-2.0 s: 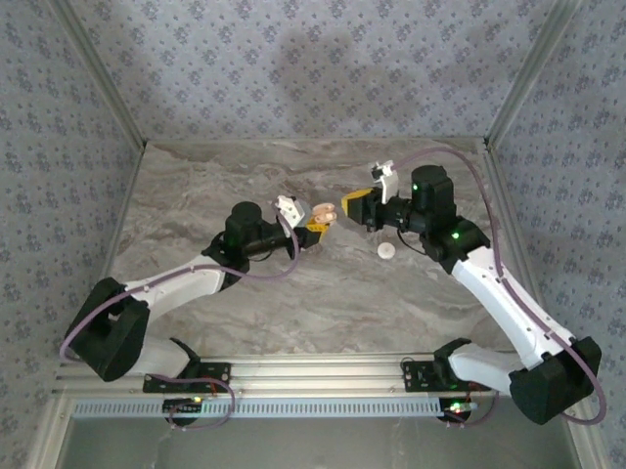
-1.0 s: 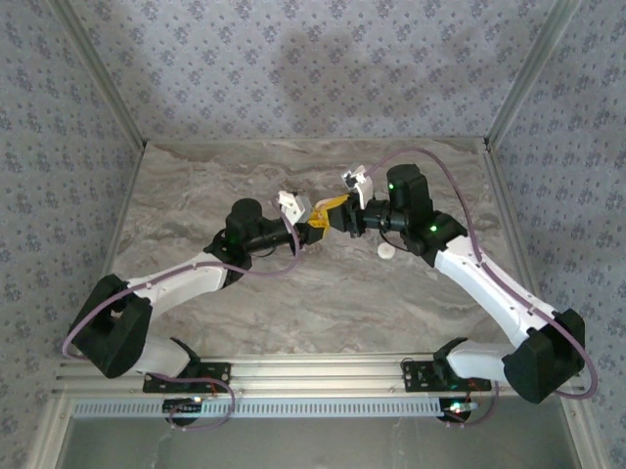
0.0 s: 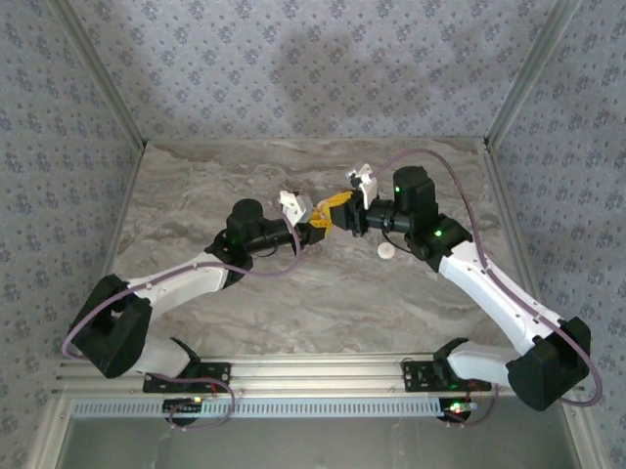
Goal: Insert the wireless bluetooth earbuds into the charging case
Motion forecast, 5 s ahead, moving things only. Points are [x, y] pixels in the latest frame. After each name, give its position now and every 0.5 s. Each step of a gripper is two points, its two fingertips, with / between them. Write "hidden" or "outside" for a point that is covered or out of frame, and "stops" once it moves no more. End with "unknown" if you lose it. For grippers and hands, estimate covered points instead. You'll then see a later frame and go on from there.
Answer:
pink charging case: [325, 211] [325, 211] [326, 213] [326, 214] [326, 217] [327, 218] [326, 215] [314, 207] [299, 214] stops
robot's left gripper: [329, 216]/[332, 222] [329, 215]/[332, 221] [329, 218]/[332, 223] [329, 220]/[332, 225] [330, 224]/[333, 229] [331, 226]/[333, 232] [330, 225]/[332, 231] [307, 209]/[311, 214] [296, 221]/[300, 225] stops
robot's right gripper: [324, 208]/[328, 204] [324, 211]/[327, 207] [322, 214]/[326, 210] [324, 217]/[328, 213] [325, 223]/[329, 217] [325, 226]/[330, 218] [326, 222]/[332, 214] [340, 233]/[351, 228] [364, 310]/[378, 312] [360, 317]/[373, 320] [363, 321]/[372, 323]

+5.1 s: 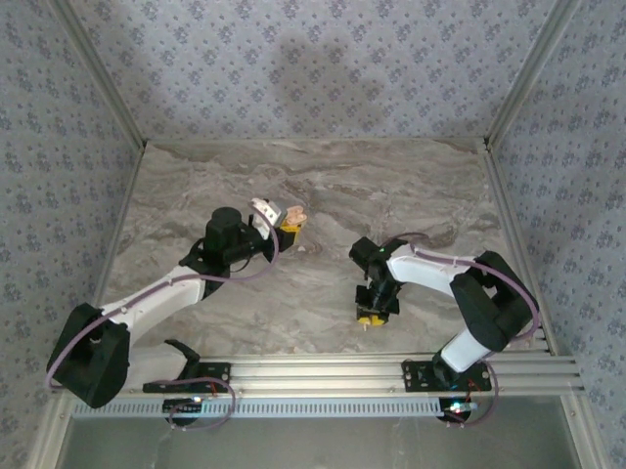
pink charging case: [295, 216] [306, 218] [319, 220] [323, 218] [324, 216] [324, 216] [323, 215] [321, 214] [319, 211] stops
robot's left gripper: [294, 224]/[298, 228] [303, 234]/[306, 238] [321, 231]/[324, 237] [325, 224]/[328, 230] [325, 222]/[328, 227] [325, 222]/[328, 228] [323, 220]/[327, 226] [322, 221]/[326, 226] [316, 214]/[321, 219] stops
robot's right gripper: [364, 321]/[372, 322] [357, 272]/[363, 273] [334, 218]/[339, 216] [322, 219]/[328, 216] [322, 215]/[327, 212] [323, 215]/[328, 213] [321, 214]/[326, 212] [321, 215]/[327, 214] [319, 217]/[325, 216] [313, 214]/[320, 213] [310, 216]/[323, 214]

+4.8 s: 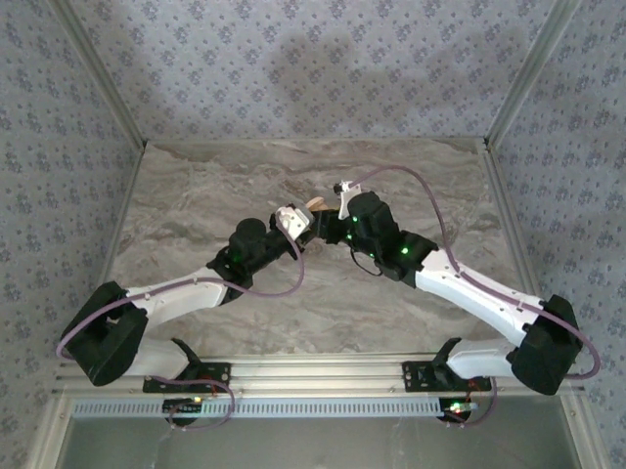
pink charging case: [317, 208] [317, 210] [318, 210] [319, 210] [320, 214] [324, 223] [327, 219] [330, 243] [325, 259] stops
robot's left gripper: [314, 213]/[319, 219] [316, 216]/[320, 222] [317, 217]/[322, 222] [319, 217]/[323, 223] [321, 218]/[325, 224] [326, 228]/[328, 234] [320, 226]/[323, 231] [333, 234]/[337, 236] [304, 259]/[325, 259] [226, 207]/[260, 213] [173, 228]/[208, 224]
robot's right gripper: [311, 215]/[321, 214] [309, 216]/[323, 215] [309, 215]/[324, 214] [310, 215]/[328, 213] [325, 206]/[342, 205] [327, 204]/[342, 200] [323, 216]/[329, 214] [375, 213]/[391, 221] [399, 219]/[428, 231] [426, 235]/[459, 242] [415, 227]/[447, 228]

